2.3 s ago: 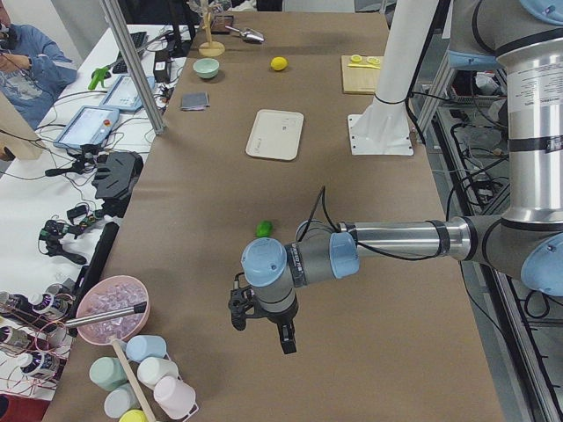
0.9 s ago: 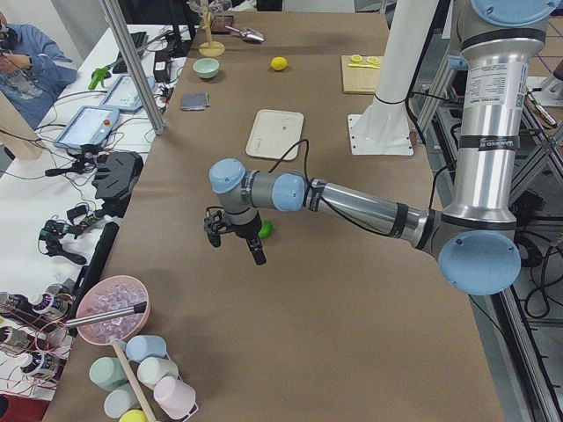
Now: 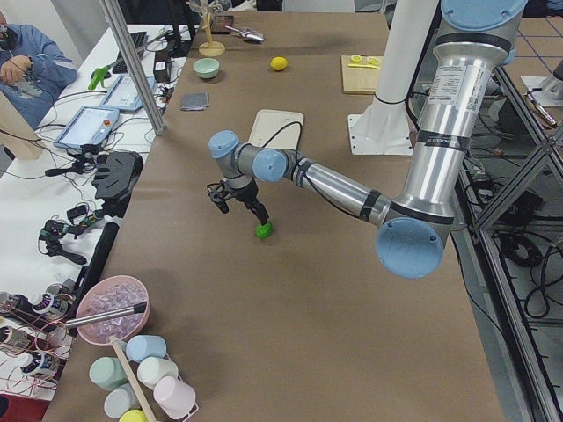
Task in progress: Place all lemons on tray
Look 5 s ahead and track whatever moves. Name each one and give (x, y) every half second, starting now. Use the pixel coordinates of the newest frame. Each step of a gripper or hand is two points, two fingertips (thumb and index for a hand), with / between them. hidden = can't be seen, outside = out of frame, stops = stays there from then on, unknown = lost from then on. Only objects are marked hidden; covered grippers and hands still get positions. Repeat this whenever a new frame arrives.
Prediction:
green lime: (264, 229) (263, 230) (263, 231) (264, 231) (266, 228) (269, 217) (273, 206) (271, 193) (263, 179) (253, 166) (250, 156)
yellow lemon: (279, 63) (279, 63) (279, 63) (279, 63) (279, 63) (278, 63) (277, 63) (273, 62) (267, 68) (266, 85) hidden
left gripper: (265, 224)/(267, 219) (265, 229)/(267, 223) (265, 235)/(268, 228) (270, 236)/(270, 228) (275, 233)/(272, 225) (276, 223)/(274, 213) (277, 212)/(275, 202) (273, 199)/(273, 190) (263, 185)/(263, 176) (251, 172)/(253, 163) (247, 161)/(250, 153)
right gripper: outside outside (273, 47)/(273, 43) (274, 58)/(274, 53) (276, 65)/(276, 60) (277, 66)/(276, 60) (277, 66)/(277, 60) (274, 67)/(273, 60) (267, 73)/(266, 66) (266, 93)/(265, 85) (269, 107)/(269, 99)

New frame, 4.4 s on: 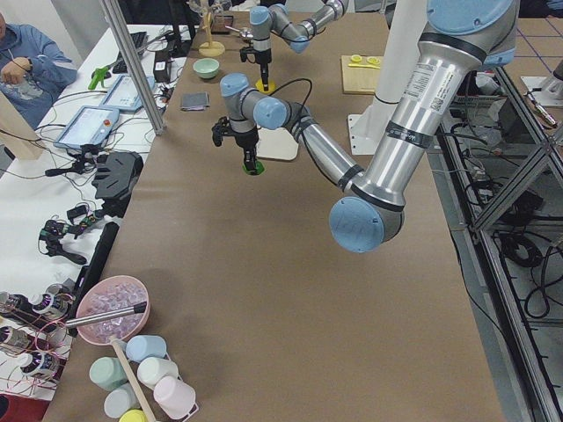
green lime: (253, 168) (250, 158) (249, 149) (254, 145) (258, 141) (261, 140) (263, 144) stops
yellow lemon: (266, 85) hidden hidden hidden hidden (272, 118) (272, 118) (272, 118) hidden hidden (272, 118)
left gripper: (252, 173)/(253, 164) (248, 163)/(250, 154) (247, 154)/(249, 146) (252, 150)/(254, 142) (257, 146)/(258, 138) (260, 145)/(261, 137) (262, 148)/(263, 140) (253, 163)/(252, 155) (252, 197)/(251, 190) (261, 241)/(260, 234) (269, 285)/(270, 278)
right gripper: (266, 91)/(265, 83) (269, 105)/(268, 97) (270, 111)/(270, 103) (268, 95)/(269, 88) (266, 79)/(267, 73) (266, 62)/(267, 57) (270, 43)/(271, 39) (272, 18)/(272, 14) outside outside outside
person's hand: (10, 72)/(14, 83) (10, 72)/(14, 82) (10, 71)/(13, 81) (9, 69)/(12, 79) (9, 67)/(11, 78) (9, 65)/(10, 76) (8, 64)/(10, 74) (5, 59)/(3, 70) (4, 56)/(2, 66) stops

